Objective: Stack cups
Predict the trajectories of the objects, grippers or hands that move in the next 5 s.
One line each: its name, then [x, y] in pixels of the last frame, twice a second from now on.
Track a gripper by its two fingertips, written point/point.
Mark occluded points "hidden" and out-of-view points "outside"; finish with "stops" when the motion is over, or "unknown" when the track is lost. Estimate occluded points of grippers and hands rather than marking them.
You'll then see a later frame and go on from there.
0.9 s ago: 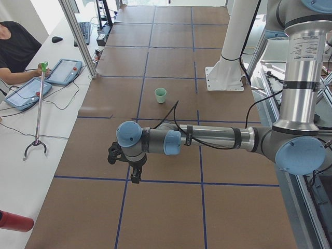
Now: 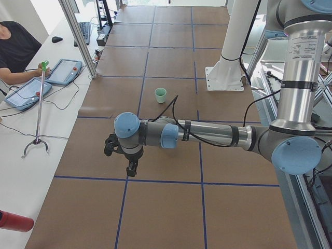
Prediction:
light green cup: hidden hidden hidden [161, 139] [161, 139] [160, 134] [158, 129] [158, 114] [157, 96] [157, 86] [158, 82]
robot gripper: [131, 176]/[132, 173] [140, 167]/[141, 164] [150, 157]/[150, 154] [157, 151]/[157, 148] [158, 152]/[158, 149] [158, 145]/[158, 142] [159, 137]/[159, 135] [159, 120]/[159, 118] [158, 101]/[159, 99] [159, 90]/[160, 89] [160, 87]/[161, 86]

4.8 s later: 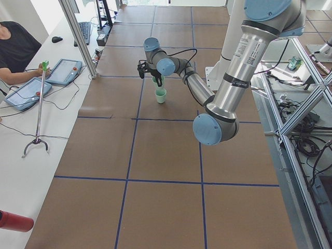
light green cup: [158, 81] [159, 84] [159, 87] [160, 90] [161, 93] stops
robot gripper: [160, 87]/[161, 86] [160, 88]/[161, 87] [160, 89]/[161, 88] [159, 91]/[161, 90] [156, 92]/[158, 91] [146, 119]/[148, 118] [135, 147]/[137, 144] [130, 169]/[132, 166] [137, 180]/[139, 176] [142, 186]/[143, 182] [142, 186]/[143, 183]

